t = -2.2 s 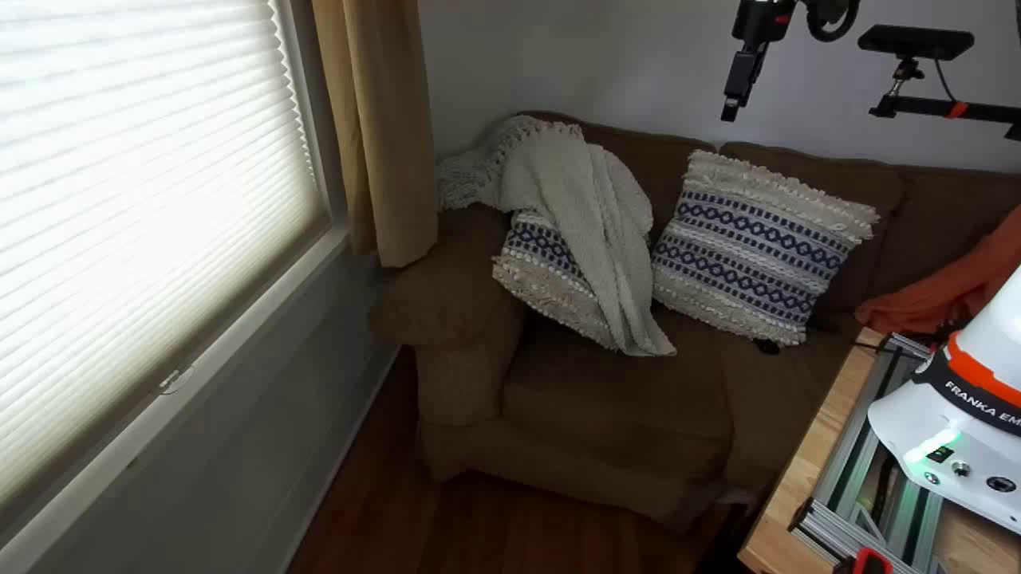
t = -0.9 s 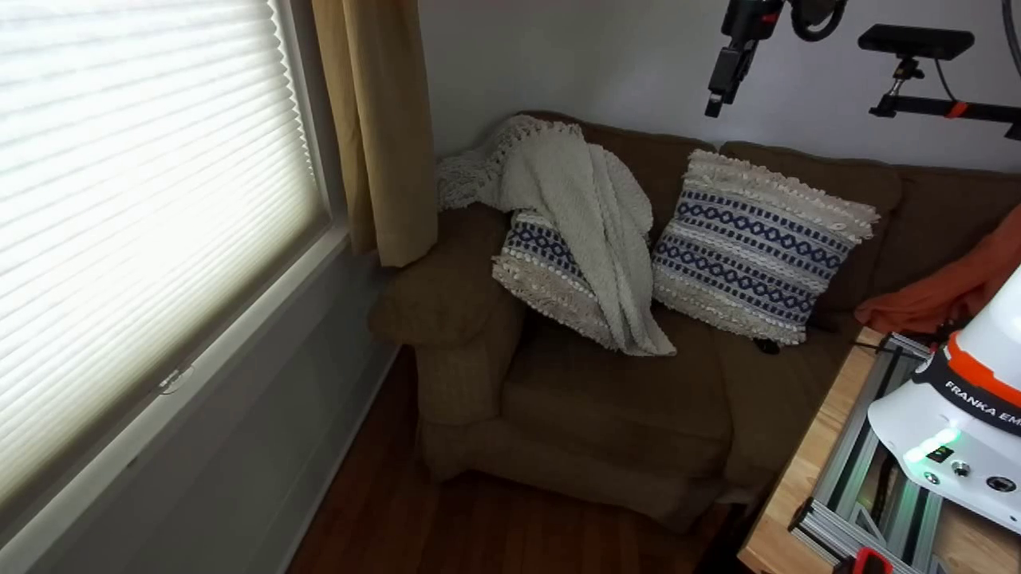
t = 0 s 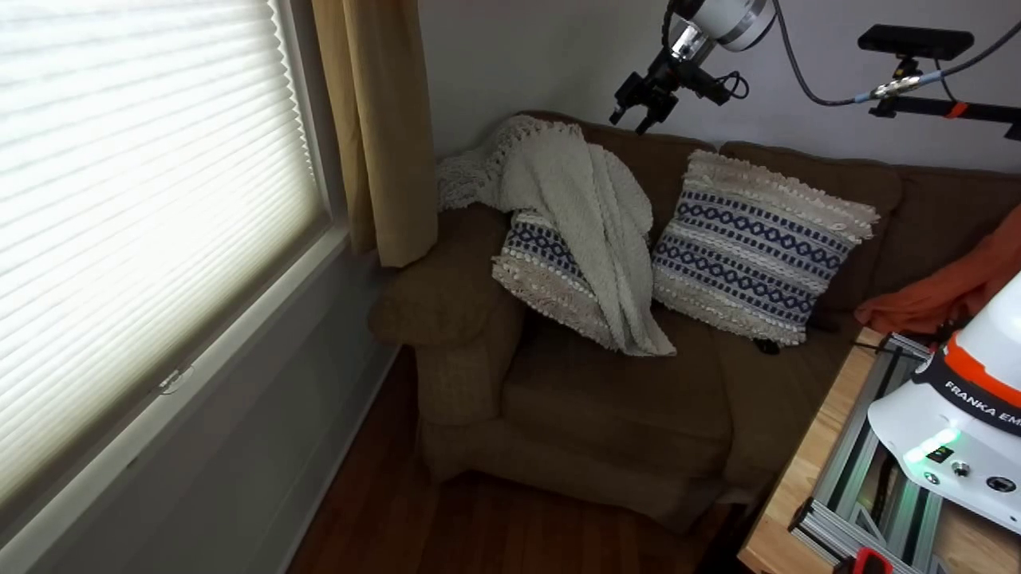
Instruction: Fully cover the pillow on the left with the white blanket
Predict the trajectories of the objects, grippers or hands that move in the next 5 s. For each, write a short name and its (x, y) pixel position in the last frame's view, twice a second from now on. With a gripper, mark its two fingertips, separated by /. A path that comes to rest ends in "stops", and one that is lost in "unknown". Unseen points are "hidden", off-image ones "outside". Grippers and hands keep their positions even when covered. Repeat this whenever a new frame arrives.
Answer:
gripper: (637, 135)/(613, 125) (624, 142)/(600, 132) (619, 144)/(595, 133) (601, 161)/(578, 146) (588, 156)/(568, 138) (580, 157)/(566, 145) (568, 148)/(566, 147) (569, 141)/(568, 140) (545, 145)/(544, 144) (541, 156)/(540, 155) (583, 168)/(583, 166)

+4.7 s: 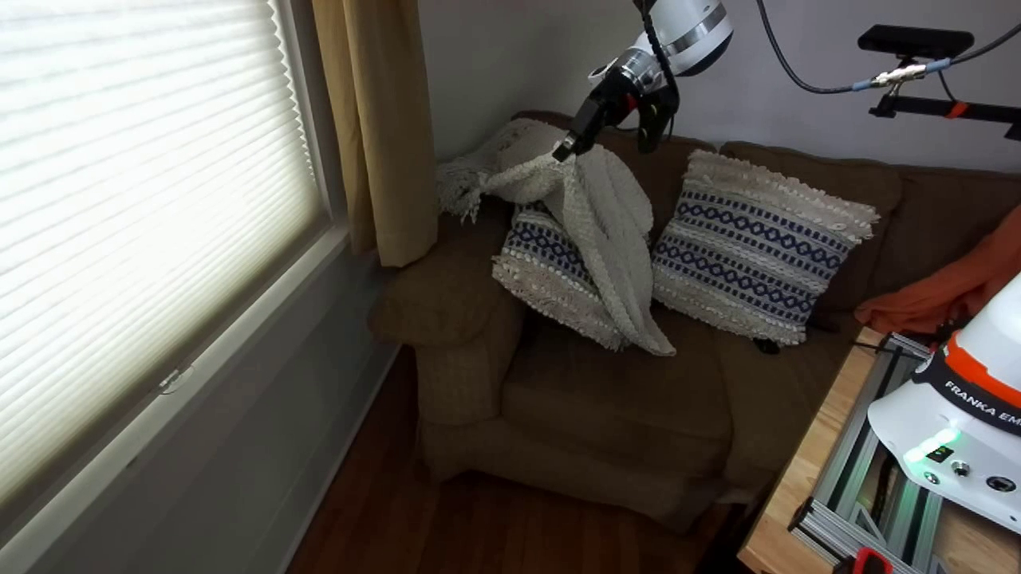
white fringed blanket: (573, 207) (576, 207) (576, 210) (573, 224) (569, 232) stops
gripper: (559, 164)/(559, 163) (601, 167)/(602, 165) (617, 168)/(619, 163) (583, 173)/(588, 154) (598, 160)/(592, 150) (617, 148)/(599, 148) (652, 121)/(624, 120) (652, 114)/(623, 104) (628, 134)/(605, 116) (618, 147)/(598, 127) (603, 150)/(585, 129)

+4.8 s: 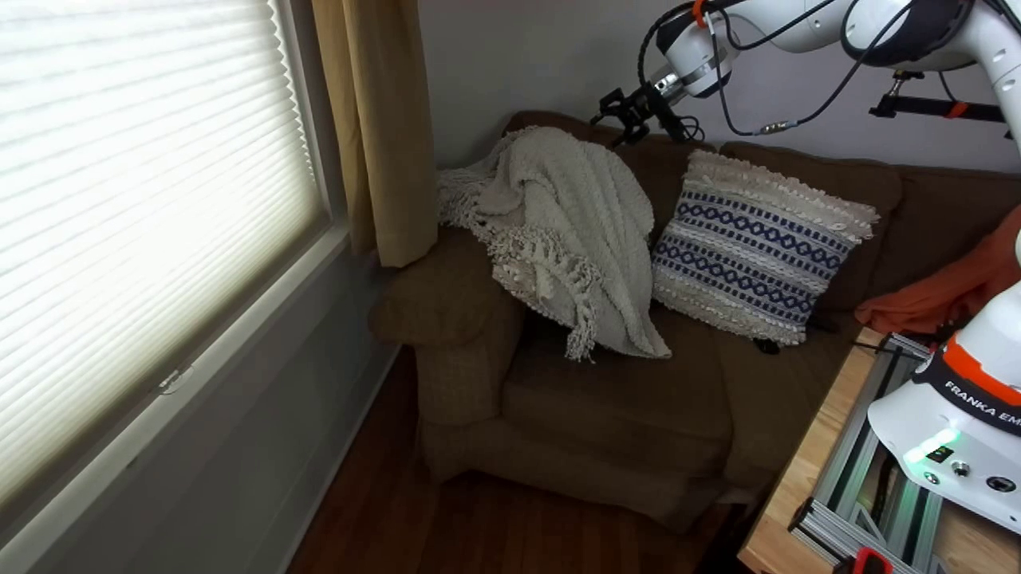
white fringed blanket: (566, 236) (566, 236) (566, 235) (568, 231) (574, 218) (585, 194) (598, 171) (613, 178) (622, 193) (595, 218) (582, 228)
gripper: (610, 148)/(591, 128) (594, 154)/(578, 134) (583, 154)/(575, 145) (583, 130)/(582, 129) (625, 93)/(624, 92) (672, 25)/(671, 24) outside outside (794, 29)/(793, 28) (792, 41)/(772, 36) (752, 59)/(717, 47)

